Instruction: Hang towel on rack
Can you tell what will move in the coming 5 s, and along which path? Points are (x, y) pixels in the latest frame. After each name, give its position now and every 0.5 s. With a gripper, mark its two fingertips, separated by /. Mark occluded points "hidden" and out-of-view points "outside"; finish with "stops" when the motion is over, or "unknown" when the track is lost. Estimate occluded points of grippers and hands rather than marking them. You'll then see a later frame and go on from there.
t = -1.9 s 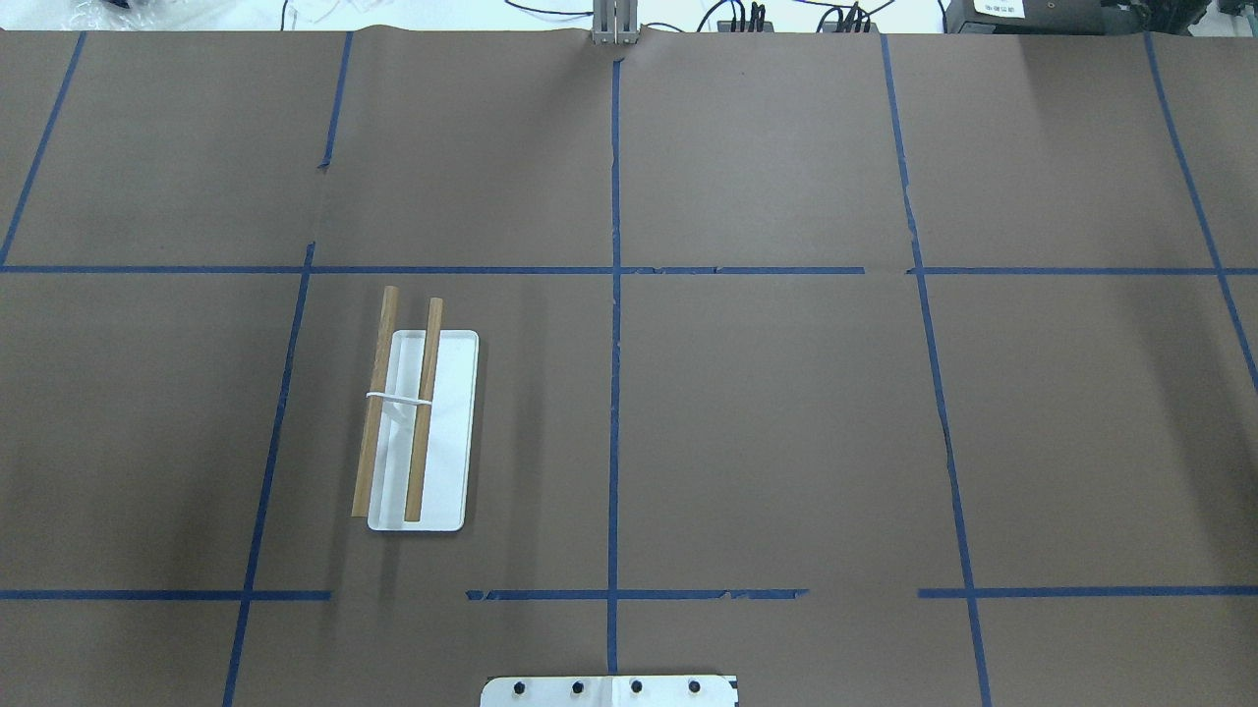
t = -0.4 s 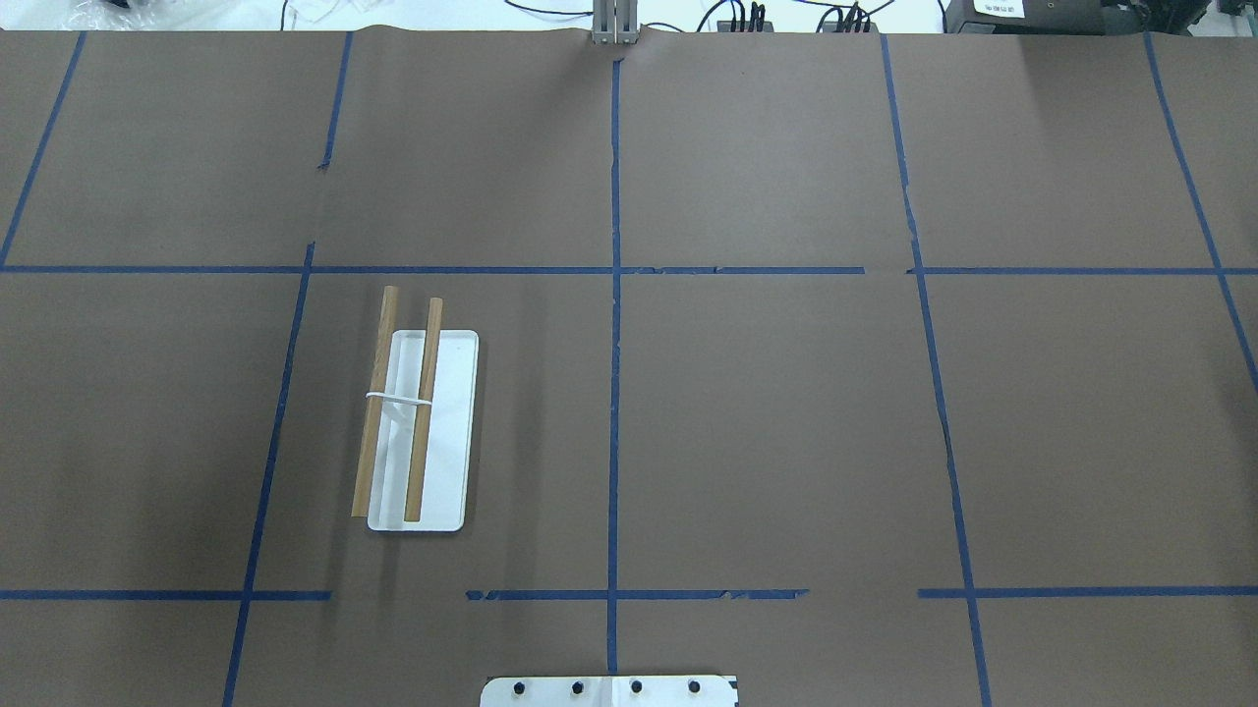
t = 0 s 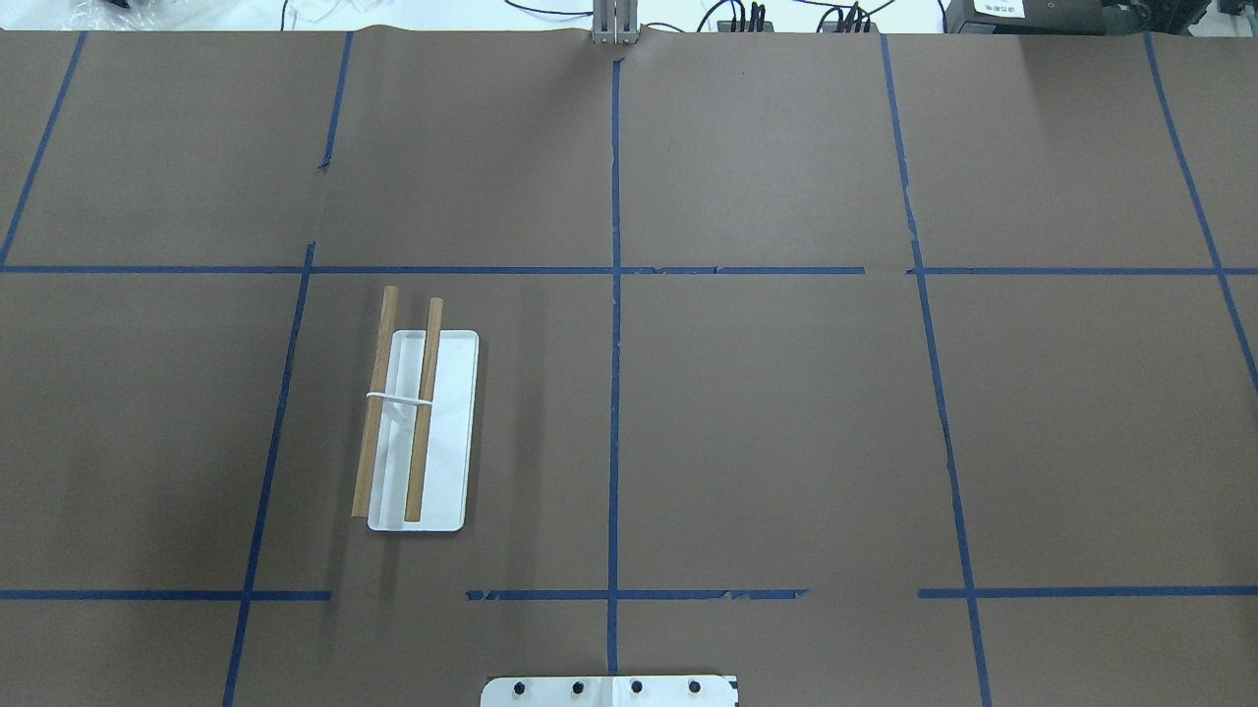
purple towel: hidden hidden hidden hidden hidden hidden (1129, 188) (917, 178) (741, 263) (663, 311) (623, 321)
robot's left gripper: outside outside outside outside outside outside outside/(34, 127) (188, 131)/(245, 103) (390, 170)/(448, 127) (483, 211)/(544, 168) (529, 231)/(585, 196)
robot's right gripper: outside outside outside outside outside outside (1174, 143)/(1180, 144) (939, 157)/(945, 159) (745, 283)/(751, 283) (651, 332)/(658, 331) (634, 332)/(641, 331)

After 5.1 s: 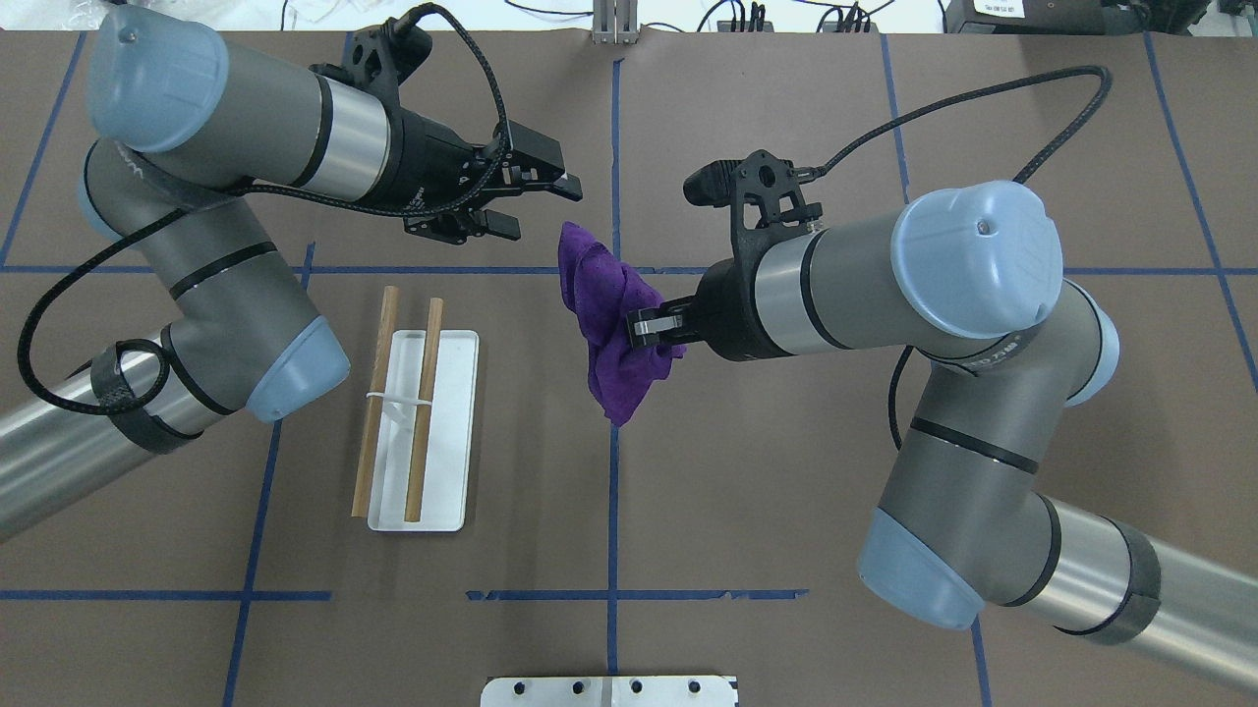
purple towel: (615, 322) (612, 319) (611, 320) (610, 323) (606, 320) (578, 294) (550, 267) (550, 247) (543, 338) (434, 400) (432, 400)
robot's left gripper: (533, 234)/(587, 200) (553, 249)/(597, 224) (572, 252)/(601, 235) (589, 247)/(590, 246) (591, 245)/(592, 244) (590, 242)/(591, 241) (582, 215)/(583, 214) (549, 154)/(550, 153) (525, 245)/(526, 244) (429, 318)/(431, 318) (357, 329)/(360, 329)
robot's right gripper: (633, 331)/(640, 330) (633, 326)/(640, 325) (632, 326)/(639, 325) (631, 326)/(638, 325) (623, 329)/(645, 325) (611, 325)/(690, 310) (686, 295)/(773, 287) (813, 229)/(908, 222) (900, 203)/(998, 188) (925, 214)/(1023, 200) (925, 217)/(1023, 203)

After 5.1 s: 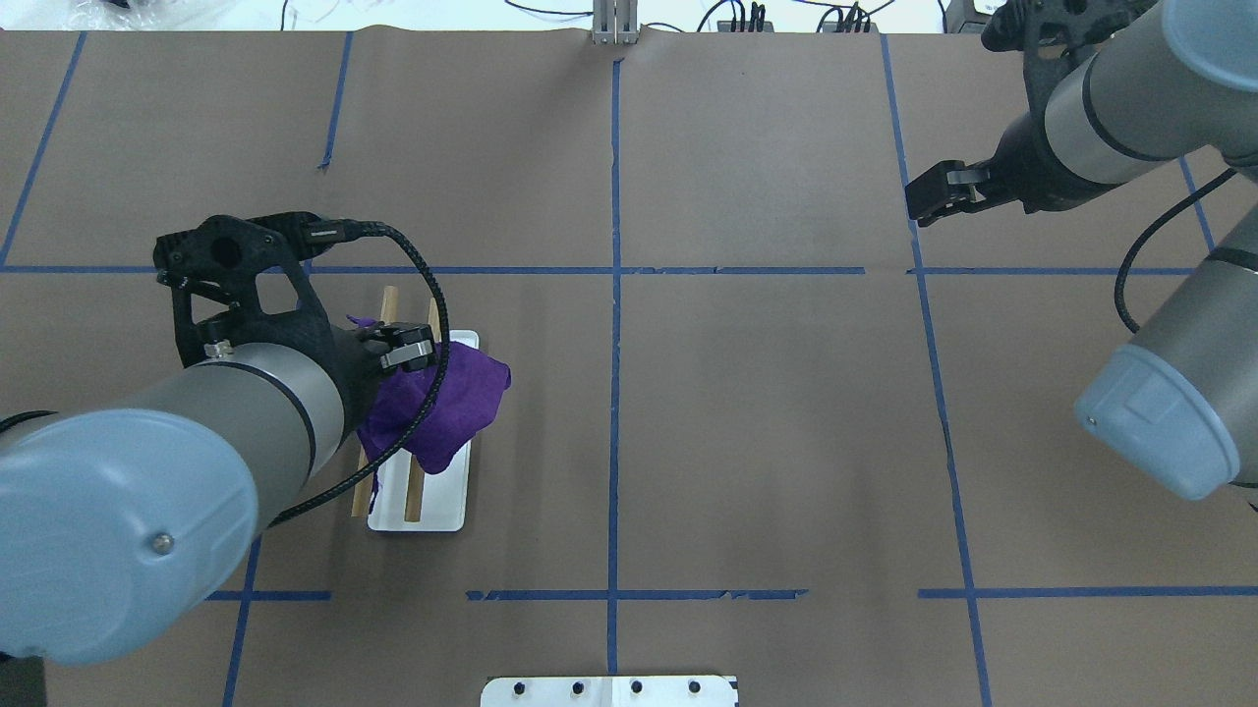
purple towel: (434, 399) (368, 396) (356, 399) (388, 410) stops
robot's left gripper: (343, 324)/(345, 324) (300, 308)/(302, 308) (308, 326)/(311, 326) (337, 345)/(339, 345) (351, 349)/(353, 349) (347, 345)/(352, 345) (254, 282)/(348, 301) (99, 127)/(215, 181) outside/(48, 88) outside outside
robot's right gripper: (924, 217)/(1021, 204) (918, 220)/(1015, 207) (918, 223)/(1015, 209) (918, 224)/(1016, 210) (919, 227)/(1016, 213) (944, 240)/(1040, 228) (1019, 250)/(1116, 231) (1196, 246)/outside outside outside outside

